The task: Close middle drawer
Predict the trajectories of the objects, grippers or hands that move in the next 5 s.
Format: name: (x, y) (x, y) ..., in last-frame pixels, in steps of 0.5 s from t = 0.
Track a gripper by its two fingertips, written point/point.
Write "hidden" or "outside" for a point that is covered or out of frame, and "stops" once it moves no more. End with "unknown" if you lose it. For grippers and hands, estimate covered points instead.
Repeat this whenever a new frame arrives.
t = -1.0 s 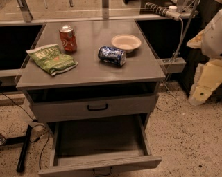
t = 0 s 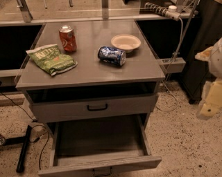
robot gripper with yellow fingers: (196, 57)/(201, 117) (189, 80)/(193, 120) (182, 103)/(185, 123) (177, 119)/(180, 127) (177, 122)/(180, 131) (166, 128)/(168, 138) (156, 140)/(158, 148) (150, 149)/(152, 156) (152, 151)/(153, 156) (150, 152)/(152, 157) (145, 154)/(147, 160)

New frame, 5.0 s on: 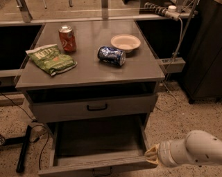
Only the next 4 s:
gray drawer with black handle: (100, 147) (100, 147) (100, 147) (100, 147) (100, 147) (99, 139) (99, 132) (99, 127) (98, 122)
robot gripper with yellow fingers: (145, 154)/(147, 160) (140, 161)/(142, 166) (136, 168)/(137, 172) (136, 168)/(137, 172) (136, 168)/(137, 172) (134, 155)/(138, 174) (131, 141)/(138, 176) (127, 138)/(131, 164) (123, 134)/(123, 151)

